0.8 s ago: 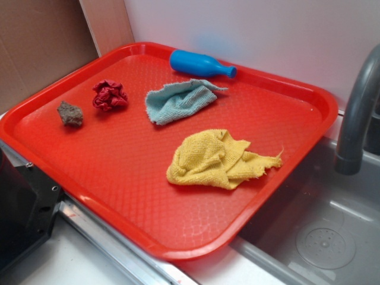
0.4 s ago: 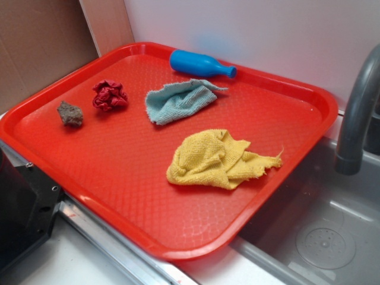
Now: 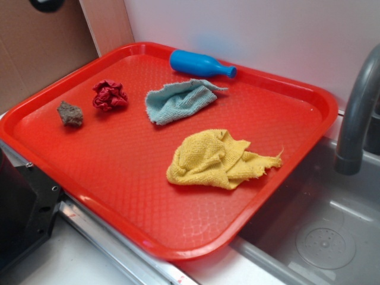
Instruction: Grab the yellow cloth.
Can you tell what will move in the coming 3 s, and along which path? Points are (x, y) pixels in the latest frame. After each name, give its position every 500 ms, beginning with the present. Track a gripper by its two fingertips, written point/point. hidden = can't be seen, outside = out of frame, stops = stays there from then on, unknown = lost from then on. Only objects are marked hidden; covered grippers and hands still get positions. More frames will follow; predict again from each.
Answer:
yellow cloth: (216, 160) (216, 160) (216, 160) (217, 160) (219, 161) (208, 129) (169, 61)
robot's right gripper: outside/(59, 4) (128, 36)/(142, 63) (171, 94)/(190, 125) (190, 139)/(208, 173) (200, 154)/(215, 185) (196, 143)/(207, 158) (158, 60)/(168, 65)

